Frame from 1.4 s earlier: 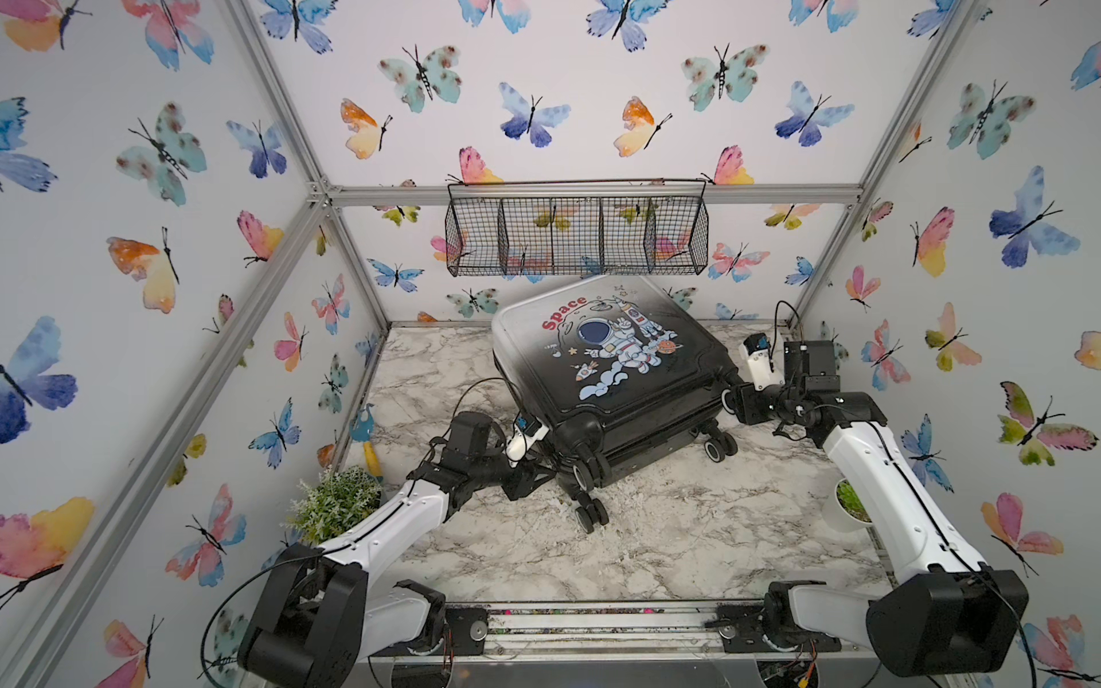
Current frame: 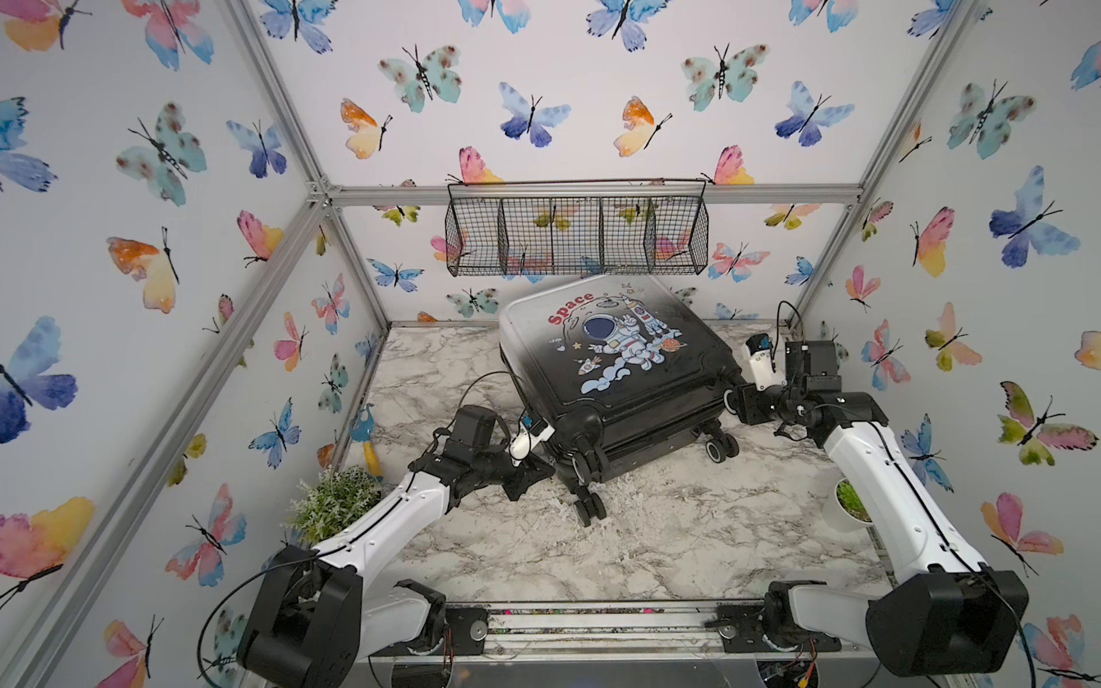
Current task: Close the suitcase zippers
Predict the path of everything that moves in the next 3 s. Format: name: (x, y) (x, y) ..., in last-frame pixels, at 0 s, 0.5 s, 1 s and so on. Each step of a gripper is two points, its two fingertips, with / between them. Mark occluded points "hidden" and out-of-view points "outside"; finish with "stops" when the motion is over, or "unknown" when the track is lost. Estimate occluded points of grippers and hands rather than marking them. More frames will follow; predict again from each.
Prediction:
black astronaut suitcase: (616, 380) (609, 380) (603, 380) (600, 381) (598, 391) (590, 398) (587, 401)
robot's left gripper: (553, 470)/(554, 471) (562, 484)/(563, 486) (580, 479)/(580, 481) (561, 476)/(569, 493) (496, 423)/(528, 452) (428, 404)/(472, 402) (396, 406)/(442, 392)
robot's right gripper: (729, 399)/(750, 394) (733, 399)/(754, 395) (716, 391)/(735, 388) (712, 406)/(731, 403) (707, 427)/(725, 423) (690, 447)/(707, 443) (726, 367)/(772, 361)

